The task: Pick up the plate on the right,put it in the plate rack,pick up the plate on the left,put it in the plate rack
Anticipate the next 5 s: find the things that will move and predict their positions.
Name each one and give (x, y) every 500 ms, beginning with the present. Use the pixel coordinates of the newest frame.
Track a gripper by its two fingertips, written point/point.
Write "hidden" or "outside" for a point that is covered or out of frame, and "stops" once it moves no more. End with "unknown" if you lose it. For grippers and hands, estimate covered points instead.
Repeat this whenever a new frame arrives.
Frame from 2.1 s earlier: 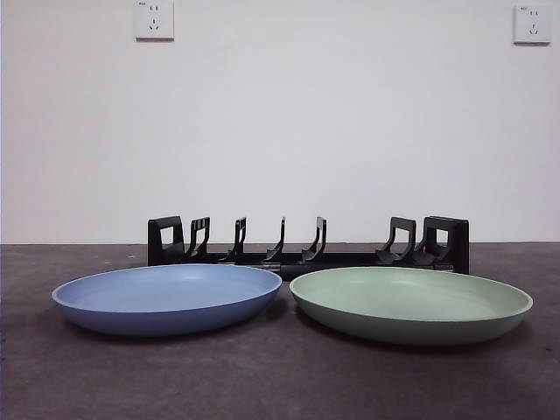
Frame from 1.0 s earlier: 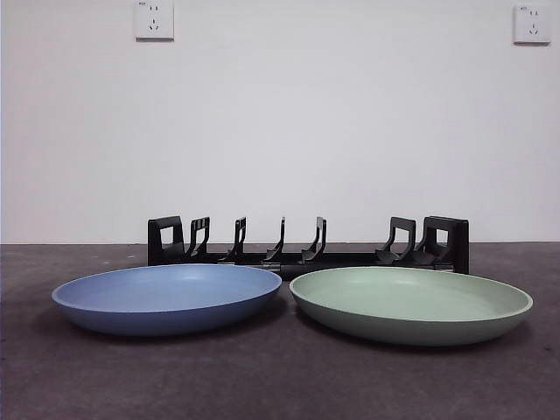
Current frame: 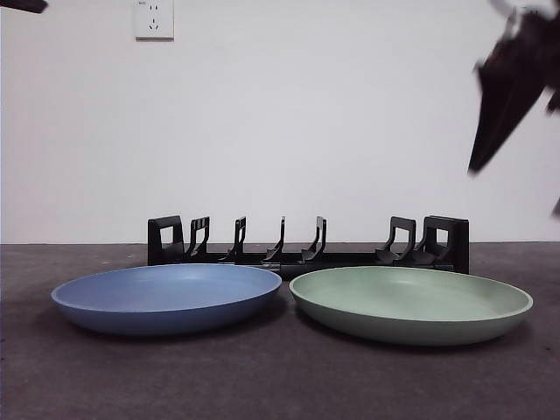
green plate: (410, 304) (410, 304) (410, 304) (407, 304) (412, 256) (424, 142) (407, 74) (397, 60) (396, 60) (385, 66) (357, 64)
left gripper: (46, 9)/(61, 0) (70, 25)/(88, 0) (81, 45)/(99, 0) (100, 73)/(118, 13) (145, 71)/(160, 35) (206, 56)/(213, 19) (256, 80)/(274, 2) (283, 86)/(303, 19) (297, 75)/(310, 45) (299, 88)/(303, 68) (292, 96)/(293, 77)
right gripper: (473, 172)/(553, 217) (459, 266)/(545, 299) (470, 285)/(530, 308) (485, 298)/(511, 302) (495, 248)/(505, 252) (508, 133)/(518, 138) (499, 67)/(509, 74) (488, 55)/(499, 62) (483, 56)/(493, 63) (475, 48)/(486, 58) (443, 5)/(459, 77)

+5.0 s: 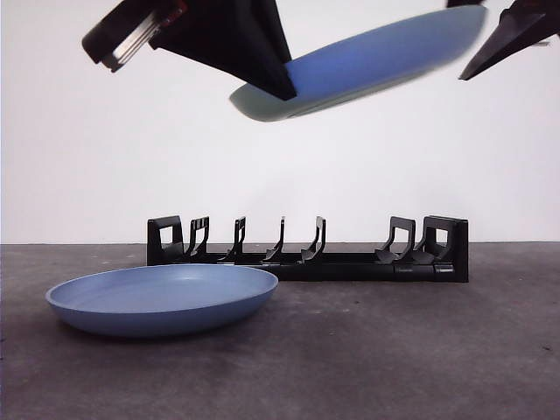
green plate: (359, 65) (313, 48) (264, 63) (224, 111) (224, 178) (222, 196) (229, 202) stops
blue plate: (162, 299) (162, 299) (162, 299) (162, 299) (162, 299) (162, 299) (162, 299) (162, 299) (162, 299) (159, 300) (168, 266)
left gripper: (292, 96)/(293, 77) (304, 44)/(302, 30) (275, 28)/(271, 21) (232, 72)/(226, 67) (235, 144)/(230, 139) (227, 163)/(229, 156) (220, 157)/(237, 150) outside outside outside outside
right gripper: (447, 5)/(460, 79) outside outside outside outside (441, 0)/(480, 60) (414, 10)/(460, 70) (353, 43)/(413, 99) (246, 208)/(309, 243) (231, 279)/(282, 300) (275, 250)/(281, 253)

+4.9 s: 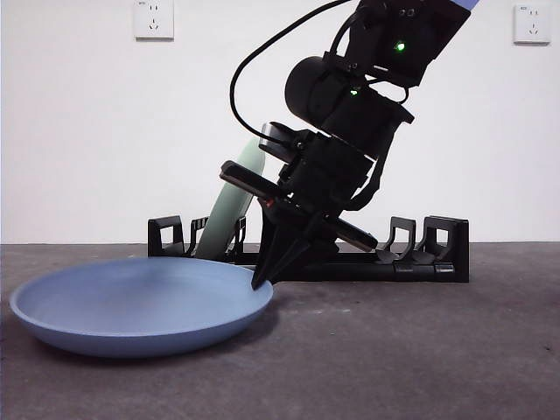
blue plate: (142, 306) (233, 167) (338, 77) (338, 71) (307, 81) (357, 6) (339, 66) (316, 145) (311, 188) (315, 201) (315, 201)
left gripper: outside outside (235, 88)/(264, 60) (258, 83)/(264, 61) (263, 83)/(265, 61) outside (356, 20)/(350, 19) (338, 111)/(333, 105) (334, 159)/(335, 153) (330, 172)/(352, 165) (300, 88)/(326, 72)
right gripper: (254, 289)/(260, 291) (329, 154)/(336, 157) (435, 63)/(445, 70) (435, 53)/(446, 64) (404, 24)/(431, 77) outside outside outside outside outside outside

